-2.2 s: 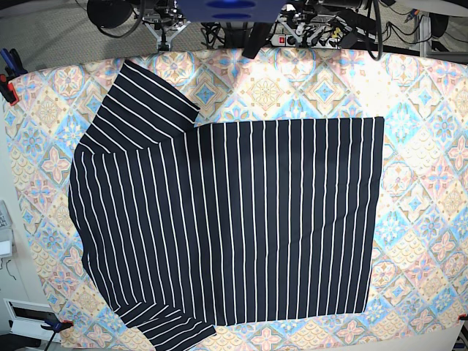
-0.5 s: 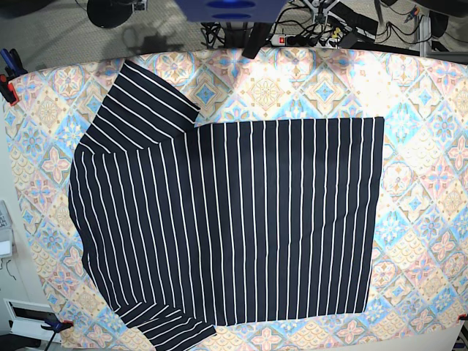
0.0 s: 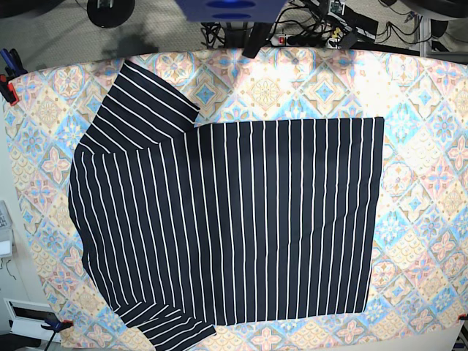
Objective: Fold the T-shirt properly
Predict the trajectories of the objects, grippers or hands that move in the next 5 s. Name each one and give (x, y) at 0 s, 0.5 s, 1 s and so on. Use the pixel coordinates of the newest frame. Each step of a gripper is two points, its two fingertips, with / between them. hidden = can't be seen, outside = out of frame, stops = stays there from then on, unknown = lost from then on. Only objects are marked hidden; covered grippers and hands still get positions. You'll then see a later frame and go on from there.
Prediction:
robot's left gripper: outside (330, 19)/(329, 19) (331, 76)/(330, 76) (368, 114)/(366, 116) (364, 113)/(360, 126) (360, 122)/(358, 136) (353, 135)/(353, 135) (348, 128)/(348, 129) (353, 129)/(353, 129) stops
robot's right gripper: outside outside (54, 42)/(54, 42) (54, 48)/(53, 48) (54, 48)/(54, 48) (54, 50)/(54, 50) (54, 50)/(54, 50) (87, 71)/(71, 71) (116, 98)/(97, 97) (122, 98)/(105, 94) (125, 89)/(111, 86)

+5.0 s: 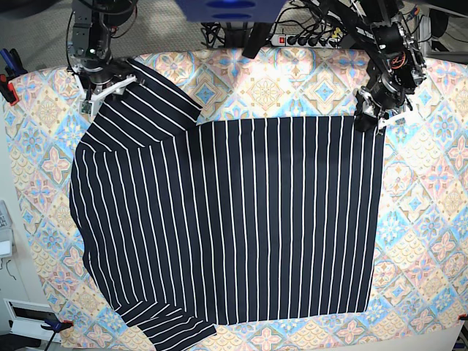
navy striped T-shirt: (221, 208) (222, 204) (222, 184) (223, 193) (223, 203) (223, 209) stops
robot's left gripper: (356, 129)/(356, 129) (355, 125)/(355, 125) (359, 93)/(359, 93) (357, 72)/(357, 72) (370, 137)/(370, 137) (365, 166)/(365, 166) (366, 175)/(365, 175) (360, 158)/(354, 169) (363, 143)/(355, 157) (370, 120)/(364, 136) (359, 134)/(357, 151)
robot's right gripper: (125, 89)/(111, 86) (135, 82)/(135, 82) (107, 49)/(107, 49) (103, 39)/(103, 39) (99, 101)/(98, 101) (93, 166)/(93, 166) (97, 184)/(96, 184) (104, 189)/(94, 187) (100, 147)/(87, 145) stops

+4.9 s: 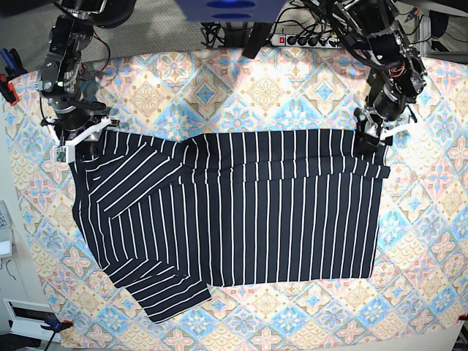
navy striped T-shirt: (222, 210) (222, 210) (222, 210) (222, 210) (222, 197) (222, 161) (222, 145) stops
robot's left gripper: (361, 130)/(358, 146) (352, 144)/(352, 144) (353, 144)/(353, 144) (353, 143)/(353, 144) (352, 138)/(352, 139) (364, 95)/(363, 96) (363, 74)/(363, 75) (372, 63)/(370, 73) (389, 64)/(388, 75) (412, 118)/(408, 127) (403, 166)/(396, 175)
robot's right gripper: (101, 144)/(89, 143) (103, 134)/(91, 133) (99, 124)/(90, 112) (102, 144)/(95, 132) (96, 130)/(96, 129) (81, 92)/(80, 91) (78, 77)/(77, 77) (69, 78)/(63, 72) (49, 82)/(44, 76) (72, 145)/(63, 141) (96, 176)/(86, 174)

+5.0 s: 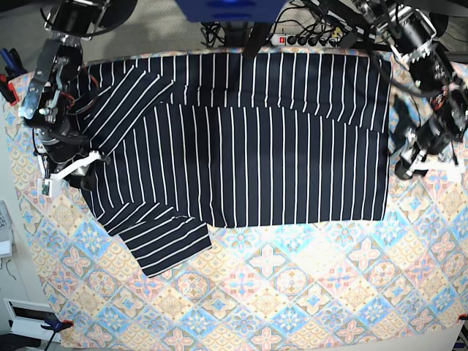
robot's left gripper: (405, 162)/(398, 171) (400, 198)/(392, 207) (390, 188)/(381, 196) (388, 187)/(379, 195) (373, 192)/(367, 197) (369, 184)/(368, 184) (374, 184)/(373, 184) (378, 171)/(377, 171) (379, 157)/(378, 157) stops
robot's right gripper: (96, 176)/(86, 174) (105, 178)/(95, 176) (104, 181)/(94, 179) (105, 175)/(95, 173) (104, 178)/(94, 176) (105, 180)/(96, 177) (115, 215)/(103, 214) (117, 212)/(101, 215) (119, 218)/(103, 220) (120, 203)/(104, 204) (119, 195)/(117, 196)

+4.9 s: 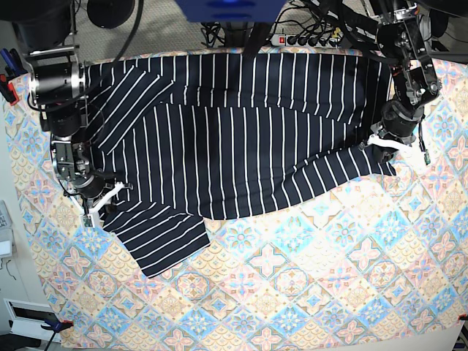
navy striped T-shirt: (216, 137) (216, 135) (215, 128) (216, 119) (215, 113) (214, 107) (213, 104) stops
robot's left gripper: (376, 156)/(375, 157) (376, 156)/(375, 157) (380, 156)/(379, 156) (382, 143)/(381, 143) (398, 136)/(396, 137) (398, 116)/(397, 116) (394, 98)/(388, 100) (396, 98)/(386, 101) (395, 109)/(385, 112) (390, 116)/(380, 120) (394, 119)/(373, 127)
robot's right gripper: (118, 195)/(116, 196) (113, 181)/(111, 181) (87, 181)/(85, 181) (81, 153)/(80, 154) (79, 130)/(78, 131) (84, 117)/(83, 118) (88, 115)/(87, 115) (60, 111)/(53, 111) (94, 165)/(70, 169) (123, 167)/(104, 171) (127, 167)/(109, 170)

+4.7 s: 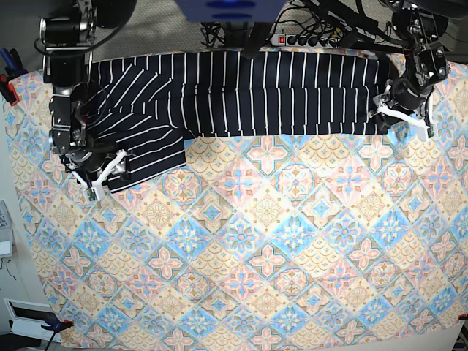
navy striped T-shirt: (211, 103) (211, 102) (213, 100) (215, 99) (218, 98) (219, 97) (219, 97) (219, 97) (219, 97) (214, 97) (213, 98)
robot's left gripper: (393, 117)/(377, 123) (399, 124)/(377, 132) (397, 126)/(375, 134) (396, 127)/(375, 135) (395, 124)/(374, 132) (395, 122)/(374, 131) (395, 103)/(374, 112) (398, 92)/(378, 100) (383, 98)/(361, 104) (374, 99)/(356, 101) (343, 96)/(340, 96)
robot's right gripper: (127, 166)/(108, 170) (125, 164)/(120, 165) (112, 147)/(111, 148) (94, 120)/(93, 121) (84, 97)/(83, 98) (91, 92)/(83, 95) (116, 111)/(104, 116) (154, 116)/(142, 122) stops

